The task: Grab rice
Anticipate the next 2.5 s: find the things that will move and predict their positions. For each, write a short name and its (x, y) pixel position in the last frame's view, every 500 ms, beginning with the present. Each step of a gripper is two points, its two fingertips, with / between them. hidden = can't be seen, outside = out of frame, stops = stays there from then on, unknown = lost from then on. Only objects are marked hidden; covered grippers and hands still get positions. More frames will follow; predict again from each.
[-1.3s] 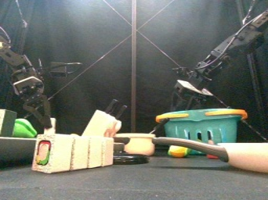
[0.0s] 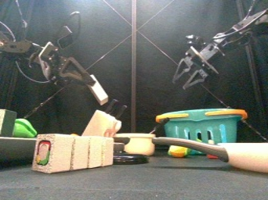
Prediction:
small white box: (98, 90) (141, 110) (165, 126) (169, 136) (169, 145) (169, 150)
left gripper: (94, 84)/(92, 82) (137, 104)/(134, 102) (161, 120)/(158, 118) (164, 132)/(162, 129) (163, 144)/(162, 140) (162, 151)/(162, 146)
right gripper: (173, 83)/(184, 89) (178, 86)/(187, 93) (179, 94)/(189, 101) (180, 98)/(190, 104) (182, 100)/(192, 106) (183, 102)/(193, 107)

